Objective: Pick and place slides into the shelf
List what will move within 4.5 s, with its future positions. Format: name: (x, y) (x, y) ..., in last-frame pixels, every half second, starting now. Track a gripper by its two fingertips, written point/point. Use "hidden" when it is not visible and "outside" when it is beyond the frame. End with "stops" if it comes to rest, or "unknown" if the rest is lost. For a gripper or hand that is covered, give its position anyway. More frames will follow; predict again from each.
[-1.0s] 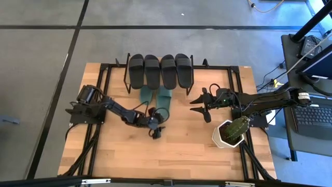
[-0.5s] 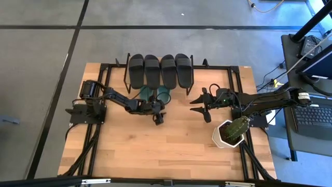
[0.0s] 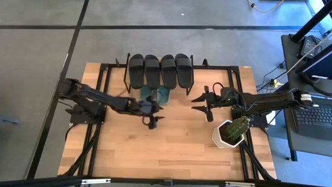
robot's left gripper: (164, 109)/(165, 117) (149, 96)/(150, 105) (135, 96)/(136, 104) (131, 97)/(131, 104) stops
robot's right gripper: (191, 108)/(191, 102) (198, 103)/(198, 97) (202, 102)/(202, 97) (206, 103)/(207, 97) stops

